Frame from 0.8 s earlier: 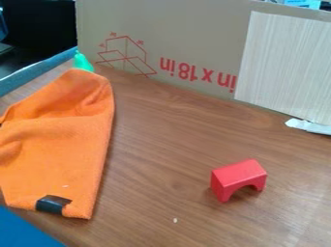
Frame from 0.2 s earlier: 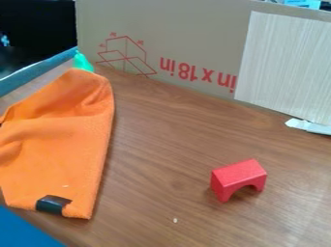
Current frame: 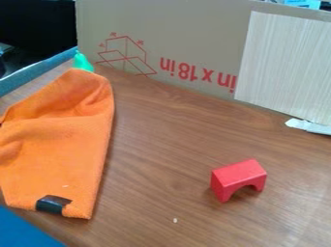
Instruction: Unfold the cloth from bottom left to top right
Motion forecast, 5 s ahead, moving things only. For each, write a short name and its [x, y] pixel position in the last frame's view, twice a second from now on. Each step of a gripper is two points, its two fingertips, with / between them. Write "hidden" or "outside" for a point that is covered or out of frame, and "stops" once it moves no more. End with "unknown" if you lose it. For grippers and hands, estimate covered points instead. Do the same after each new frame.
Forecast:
orange cloth: [58, 146] [58, 146] [58, 146] [58, 146] [58, 146] [58, 146] [58, 146] [61, 147] [70, 147] [79, 148] [87, 145]
black robot gripper: outside outside outside outside outside outside outside [12, 107]/[23, 109] [61, 113]/[72, 115] [111, 119]/[121, 121] [133, 113]/[143, 115]

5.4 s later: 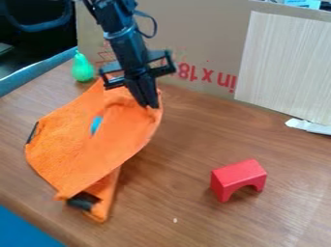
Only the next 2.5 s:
orange cloth: [92, 142] [103, 140] [121, 144] [129, 145] [131, 145] [131, 149]
black robot gripper: [145, 106]/[156, 107] [164, 95]/[175, 96] [176, 87]/[188, 88] [187, 87]/[199, 87] [197, 92]/[209, 93] [202, 108]/[214, 109]

